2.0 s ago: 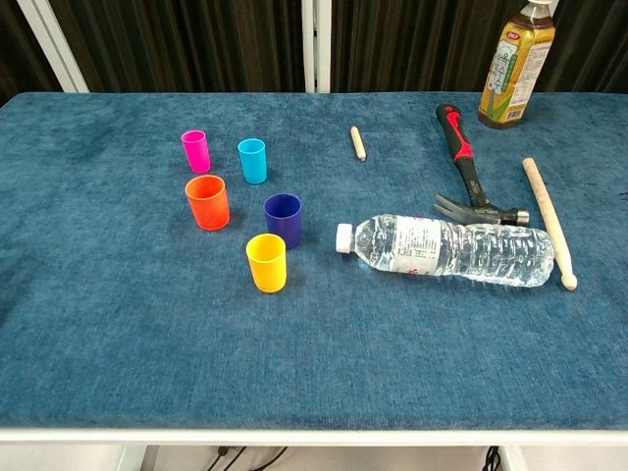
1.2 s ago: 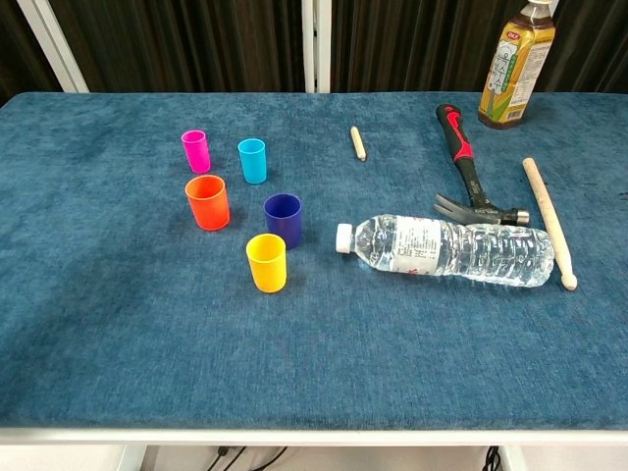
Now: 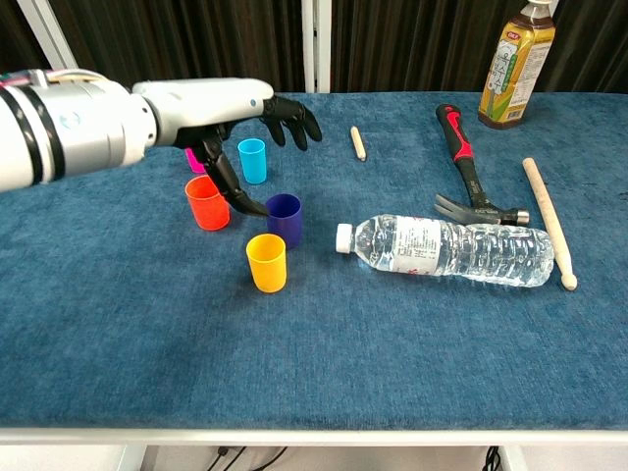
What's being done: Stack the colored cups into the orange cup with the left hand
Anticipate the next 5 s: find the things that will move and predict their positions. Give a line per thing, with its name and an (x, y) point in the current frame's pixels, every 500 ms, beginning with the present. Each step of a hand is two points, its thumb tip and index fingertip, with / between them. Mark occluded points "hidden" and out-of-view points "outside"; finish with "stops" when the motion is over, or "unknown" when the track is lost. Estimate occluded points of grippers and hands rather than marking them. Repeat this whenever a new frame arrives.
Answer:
dark purple cup: (284, 221) (284, 221) (284, 221) (281, 219) (284, 178) (203, 156) (203, 165) (207, 200) stops
white and black robot hand: (267, 212)/(319, 139) (280, 228)/(317, 177) (280, 235)/(310, 197) (282, 232)/(297, 201) (286, 189)/(299, 156) (207, 167)/(221, 135) (207, 176)/(220, 145) (199, 182)/(240, 127) (202, 177)/(245, 130) (232, 245)/(281, 193) (244, 274)/(293, 221)

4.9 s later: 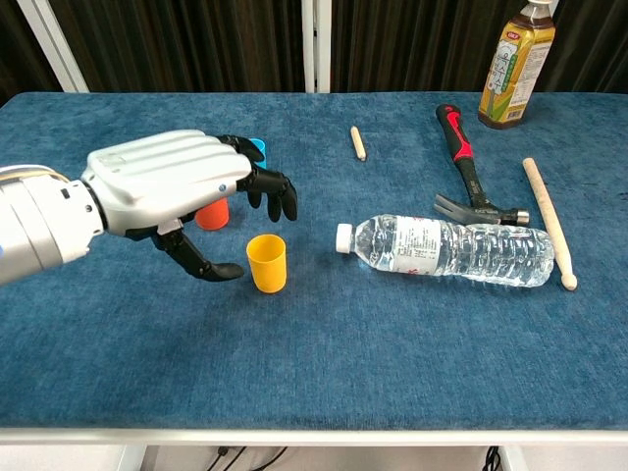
yellow cup: (267, 263) (267, 263) (266, 264) (263, 252) (213, 154) (201, 161) (205, 191) (206, 198) stops
white and black robot hand: (242, 272)/(292, 219) (248, 281)/(295, 232) (258, 285)/(289, 248) (261, 271)/(283, 235) (213, 169)/(229, 133) (203, 174)/(216, 142) (192, 185)/(226, 131) (185, 139)/(218, 65) (202, 117)/(232, 46) (235, 144)/(269, 86) (246, 167)/(268, 132)

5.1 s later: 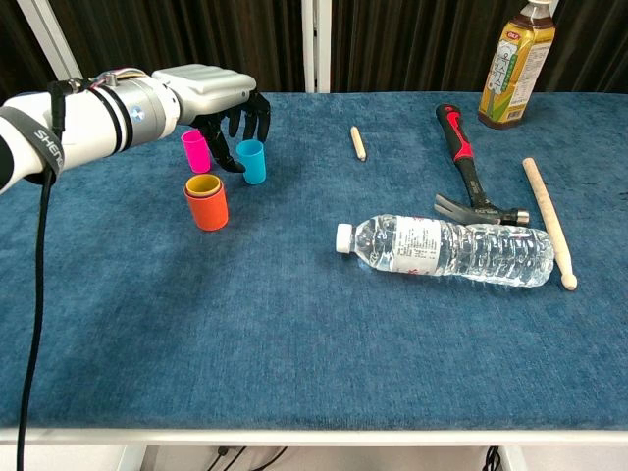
light blue cup: (252, 162) (253, 157) (243, 123) (172, 156) (180, 154) (195, 178) (202, 191) (205, 196) stops
pink cup: (196, 151) (196, 151) (196, 151) (196, 151) (196, 151) (196, 151) (196, 151) (196, 151) (196, 151) (196, 152) (202, 137)
white and black robot hand: (244, 170)/(262, 140) (251, 166)/(261, 139) (241, 132)/(249, 100) (169, 166)/(179, 132) (178, 164)/(185, 132) (184, 182)/(204, 143) (177, 154)/(204, 91) (177, 151)/(201, 89) (192, 160)/(212, 121) (201, 156)/(206, 137) (208, 141)/(210, 121)

